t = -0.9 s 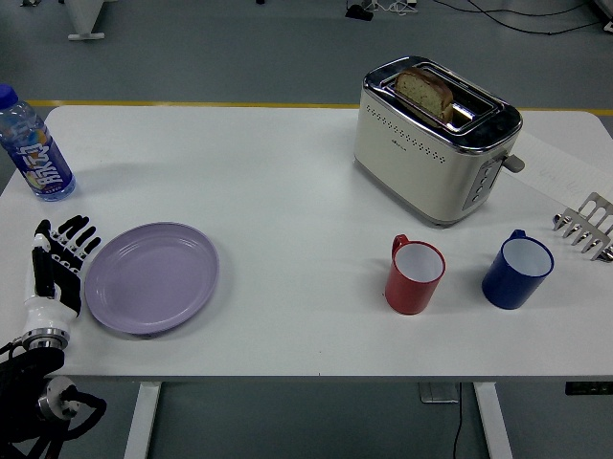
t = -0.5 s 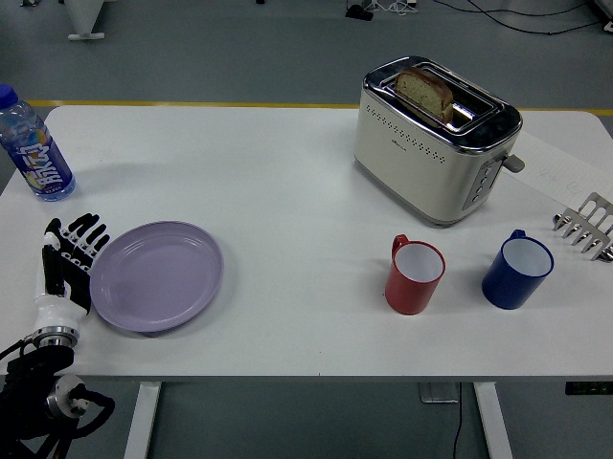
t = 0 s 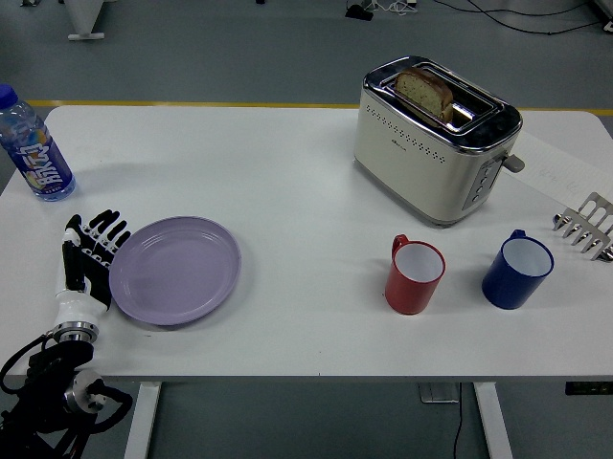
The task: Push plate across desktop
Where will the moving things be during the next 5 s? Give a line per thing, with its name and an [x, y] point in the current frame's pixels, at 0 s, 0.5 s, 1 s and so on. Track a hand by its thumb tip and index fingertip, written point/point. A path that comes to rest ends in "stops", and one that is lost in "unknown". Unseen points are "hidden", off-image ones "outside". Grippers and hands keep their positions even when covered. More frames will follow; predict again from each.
purple plate: [175, 271] [202, 273] [234, 283] [258, 294] [282, 302] [299, 306] stops
black and white robot hand: [77, 217]/[110, 211] [110, 217]/[143, 212] [145, 222]/[178, 218] [171, 227]/[203, 224] [197, 229]/[229, 227] [213, 227]/[247, 227] [204, 221]/[236, 220] [143, 199]/[175, 200] [89, 190]/[121, 193] [39, 191]/[74, 192] [20, 191]/[57, 190]

